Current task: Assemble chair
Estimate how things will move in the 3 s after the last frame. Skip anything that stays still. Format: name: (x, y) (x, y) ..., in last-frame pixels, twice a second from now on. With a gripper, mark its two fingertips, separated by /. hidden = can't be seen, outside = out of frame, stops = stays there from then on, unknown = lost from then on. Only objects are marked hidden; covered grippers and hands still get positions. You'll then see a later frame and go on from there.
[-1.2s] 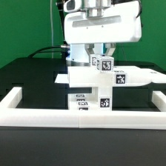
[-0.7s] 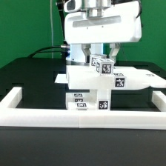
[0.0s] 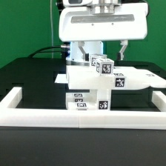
white chair assembly: (106, 83) (106, 83) (106, 83) (108, 83) (106, 83) (100, 83) (97, 84)
gripper: (89, 61)/(117, 60) (89, 60)/(113, 59) (90, 60)/(107, 60) (94, 60)/(103, 60) (91, 60)/(103, 60) (91, 61)/(103, 61) (87, 61)/(108, 61)

